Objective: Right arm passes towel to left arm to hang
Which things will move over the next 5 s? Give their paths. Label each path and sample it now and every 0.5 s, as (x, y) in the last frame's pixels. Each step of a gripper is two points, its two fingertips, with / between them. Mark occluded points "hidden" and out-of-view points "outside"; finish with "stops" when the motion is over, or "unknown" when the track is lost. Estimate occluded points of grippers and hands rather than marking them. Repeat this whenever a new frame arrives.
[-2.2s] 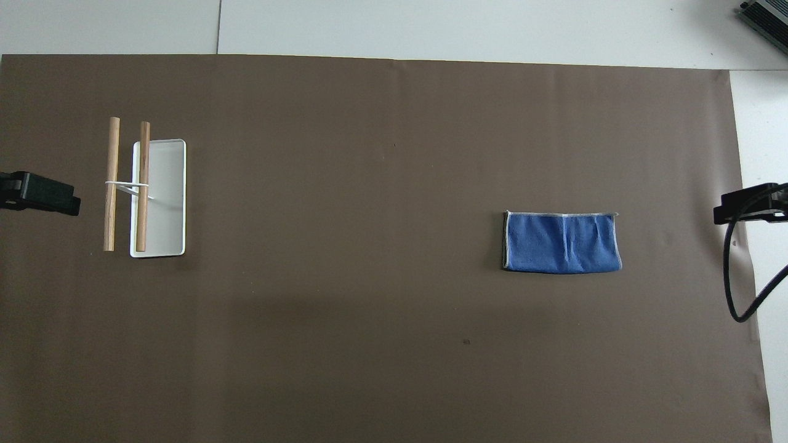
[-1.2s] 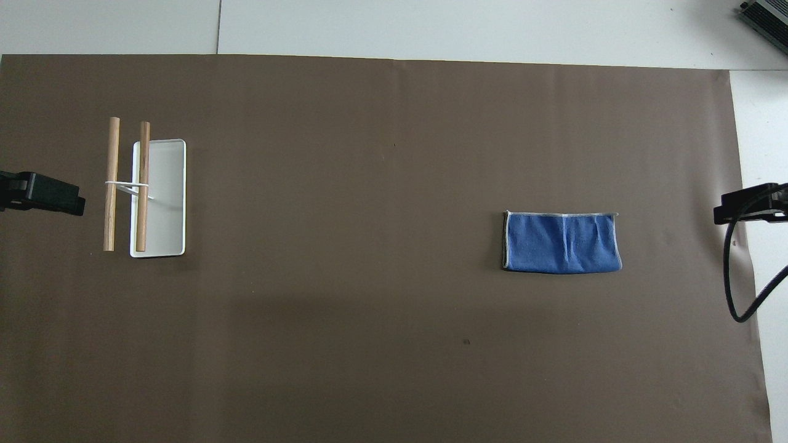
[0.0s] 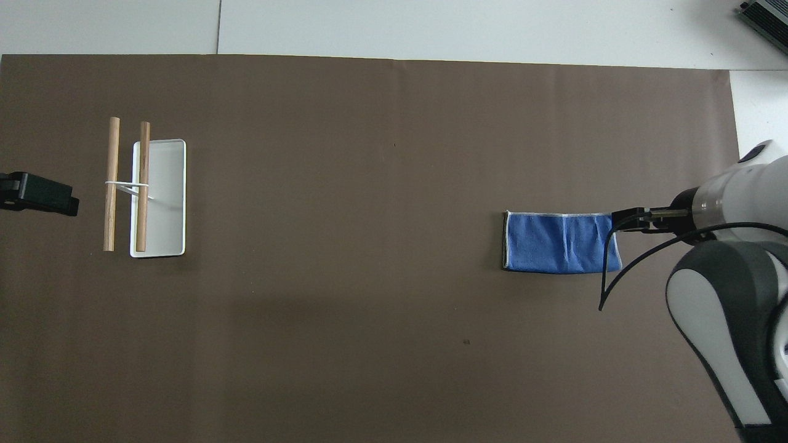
blue towel: (561, 242) (561, 242) (561, 242) (561, 242) (561, 240) (553, 235) (529, 215) (479, 182) (418, 172) (364, 172) (357, 168)
robot's left gripper: (69, 206)/outside (69, 206)/outside (69, 206)/outside (69, 206)/outside (69, 206)/outside (69, 206)/outside (71, 202)/outside (134, 165)/(75, 186) (203, 144)/(165, 187) (280, 144)/(256, 197) (325, 163)/(311, 216)
robot's right gripper: (672, 225)/(617, 224) (609, 233)/(563, 232) (593, 240)/(550, 240) (576, 238)/(537, 239) (559, 236)/(553, 236) (556, 233)/(550, 233) (530, 205)/(525, 204) (486, 178)/(481, 176) (427, 167)/(423, 163) (375, 169)/(372, 163) (371, 162)/(369, 155)

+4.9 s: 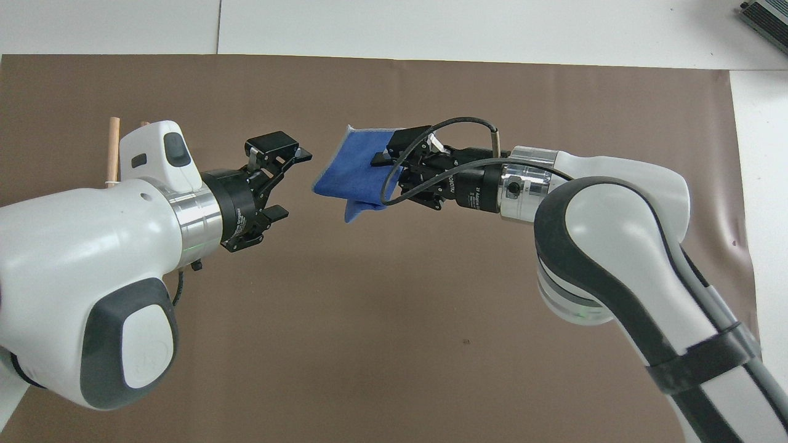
blue towel: (357, 169) (357, 165) (357, 165) (358, 166) (354, 171) (297, 168) (253, 145) (187, 150) (155, 153) (113, 162) (108, 165)
robot's left gripper: (322, 165)/(305, 219) (337, 149)/(330, 196) (340, 149)/(338, 170) (337, 156)/(337, 158) (331, 153)/(331, 154) (293, 136)/(293, 137) (231, 112)/(232, 114) (154, 116)/(155, 117) (84, 126)/(85, 128) (31, 154)/(33, 155) (37, 171)/(39, 173)
robot's right gripper: (371, 162)/(369, 156) (370, 161)/(368, 155) (372, 159)/(370, 153) (365, 162)/(363, 156) (400, 170)/(379, 141) (484, 158)/(441, 142) (563, 163)/(512, 157) (657, 181)/(596, 171) (776, 215)/(704, 200) (783, 225)/(710, 211) (778, 228)/(706, 213)

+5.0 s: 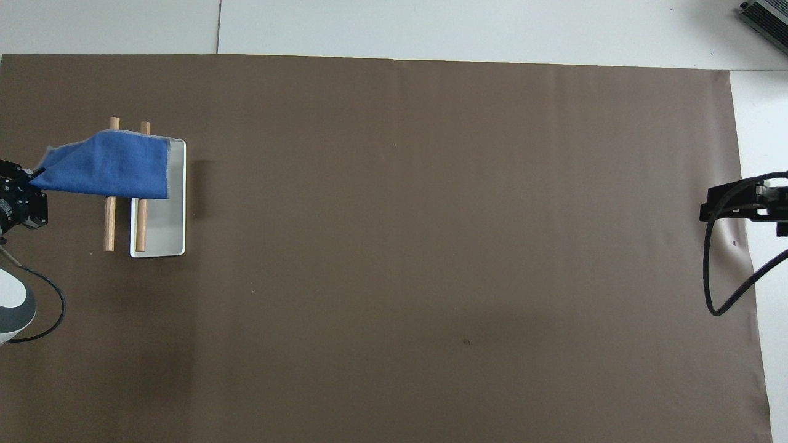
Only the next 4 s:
blue towel: (108, 165) (125, 164) (137, 164) stops
robot's left gripper: (37, 171)/(38, 173) (21, 158)/(50, 191) (29, 144)/(66, 188) (95, 126)/(113, 176) (154, 115)/(146, 164) (181, 124)/(130, 145) (127, 145)/(59, 139) (102, 200)/(32, 185) (81, 212)/(9, 201)

